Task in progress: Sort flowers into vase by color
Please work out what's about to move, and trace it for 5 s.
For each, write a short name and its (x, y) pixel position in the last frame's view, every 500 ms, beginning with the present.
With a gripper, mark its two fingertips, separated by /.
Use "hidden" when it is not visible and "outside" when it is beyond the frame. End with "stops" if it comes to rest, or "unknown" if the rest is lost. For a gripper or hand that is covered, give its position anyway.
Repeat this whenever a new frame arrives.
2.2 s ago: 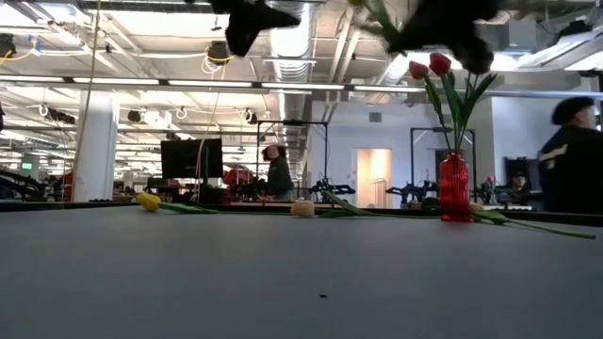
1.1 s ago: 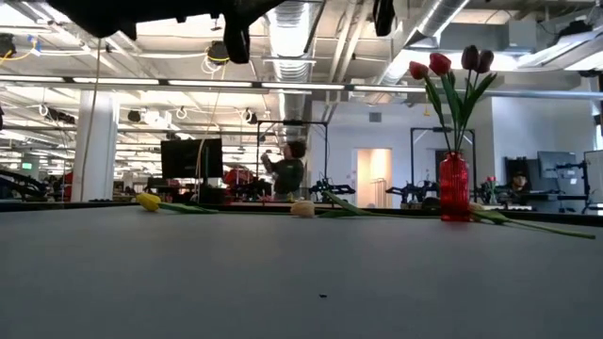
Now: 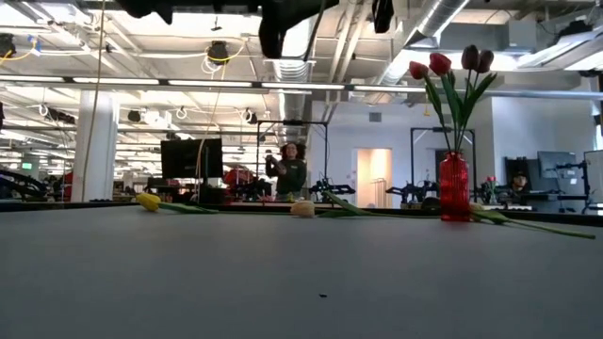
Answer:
robot's left gripper: outside outside outside outside outside outside outside outside outside outside (61, 16)/outside
robot's right gripper: outside outside outside outside outside outside outside outside outside outside/(301, 10) (315, 68)/(335, 103)

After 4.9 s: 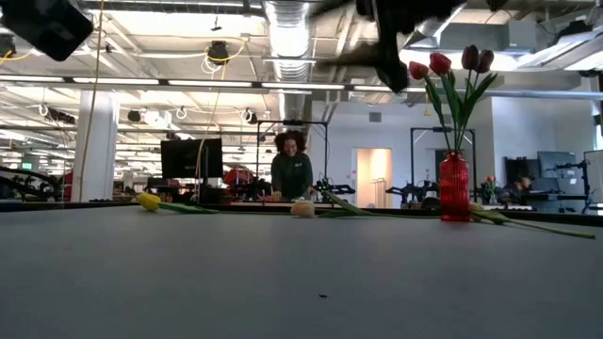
peach tulip: (514, 221) (514, 221) (514, 221) (513, 221) (513, 221) (520, 216) (504, 190) (405, 41) (347, 31) (294, 30) (290, 29)
robot's left gripper: (28, 10)/outside (135, 53)/(118, 24) (155, 74)/(151, 49) (172, 86)/(172, 62) (172, 91)/(173, 68) (172, 91)/(172, 68) (172, 91)/(172, 68) (224, 61)/(222, 32) (281, 17)/outside (285, 14)/outside (284, 9)/outside
robot's right gripper: (304, 26)/(318, 69) (414, 173)/(445, 180) (490, 190)/(519, 193) (504, 213)/(534, 215) (507, 230)/(527, 231) (537, 220)/(539, 220) (549, 179)/(549, 179) (400, 49)/(401, 50) outside outside (272, 0)/(272, 1)

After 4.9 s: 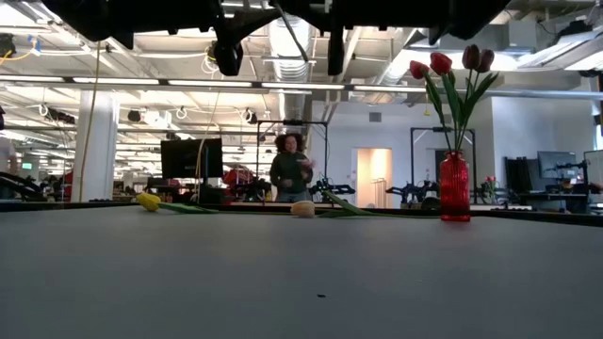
peach tulip: (290, 28) (289, 31) (285, 28) (286, 30) (286, 33) (269, 28) (197, 28) (128, 42) hidden hidden hidden
robot's left gripper: (284, 9)/outside (284, 17)/outside (284, 19)/outside (284, 15)/(283, 5) (284, 12)/(284, 12) outside outside outside outside outside outside
robot's right gripper: outside (273, 3)/(273, 4) (276, 3)/(276, 4) (276, 3)/(276, 4) outside/(276, 7) outside/(273, 19) outside/(271, 13) outside/(271, 14) outside/(271, 15) outside/(271, 20) outside/(271, 21)

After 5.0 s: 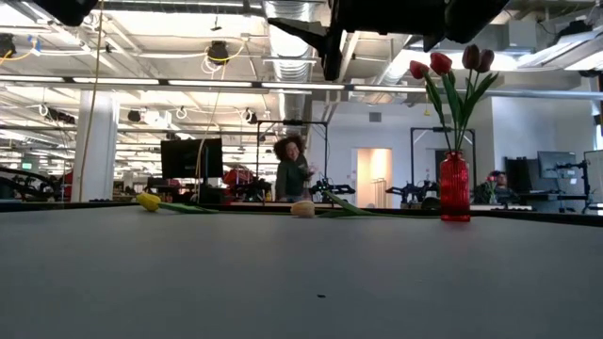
robot's right gripper: outside/(271, 21) outside/(271, 21) outside/(271, 21) outside/(271, 20) outside/(270, 18) outside/(270, 14) outside/(270, 14) outside/(270, 14) outside/(262, 11) (285, 52)/(294, 71) (291, 123)/(300, 128)

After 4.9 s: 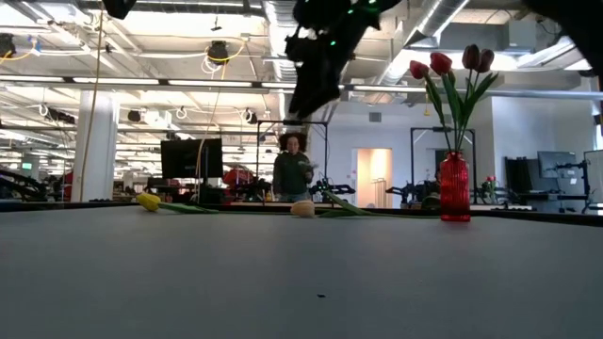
peach tulip: (347, 210) (347, 210) (347, 210) (347, 210) (337, 182) (320, 135) (306, 85) (280, 36) (215, 12) (206, 8) (204, 8)
robot's left gripper: outside outside outside outside outside (173, 2)/outside (172, 6)/outside (186, 5)/outside outside outside outside
robot's right gripper: (292, 110)/(300, 117) (311, 178)/(318, 176) (334, 194)/(339, 192) (361, 216)/(362, 212) (359, 215)/(359, 215) (330, 187)/(330, 187) (301, 77)/(302, 78) outside outside outside outside

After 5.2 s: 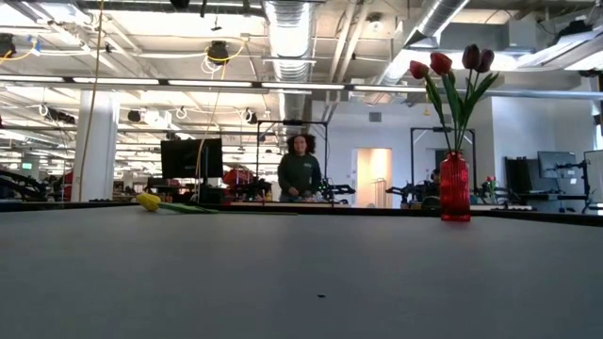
peach tulip: (204, 8) hidden hidden hidden hidden hidden (21, 16) hidden hidden hidden hidden
robot's left gripper: outside outside outside outside outside outside outside outside outside (64, 30)/(44, 8) (135, 43)/(133, 31)

